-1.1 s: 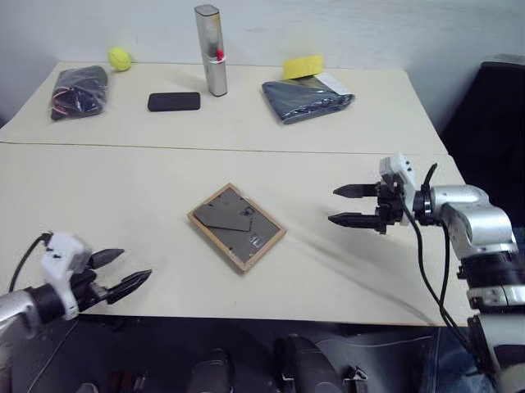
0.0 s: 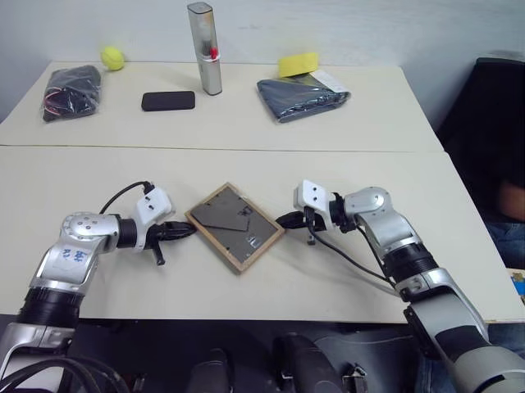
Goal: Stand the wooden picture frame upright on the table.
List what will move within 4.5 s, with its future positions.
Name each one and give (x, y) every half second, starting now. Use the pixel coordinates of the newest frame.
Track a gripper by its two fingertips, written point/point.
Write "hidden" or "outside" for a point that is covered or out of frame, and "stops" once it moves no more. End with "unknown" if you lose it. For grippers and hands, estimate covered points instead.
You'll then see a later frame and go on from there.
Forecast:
wooden picture frame: (235, 226) (237, 225) (238, 224) (234, 215) (226, 199) (240, 197) (240, 193) (241, 185) (247, 182) (253, 170)
left gripper: (195, 227)/(196, 229) (205, 216)/(206, 218) (212, 234)/(216, 232) (238, 238)/(243, 236) (228, 232)/(231, 230) (240, 233)/(243, 230) (239, 229)/(242, 226) (231, 223)/(235, 224) (190, 216)/(199, 233) (171, 220)/(184, 254)
right gripper: (276, 219)/(276, 222) (270, 233)/(270, 235) (273, 229)/(273, 231) (270, 225)/(269, 230) (277, 196)/(273, 215) (248, 168)/(241, 201) (260, 170)/(254, 209) (277, 151)/(276, 188) (274, 161)/(271, 185) (267, 177)/(262, 192)

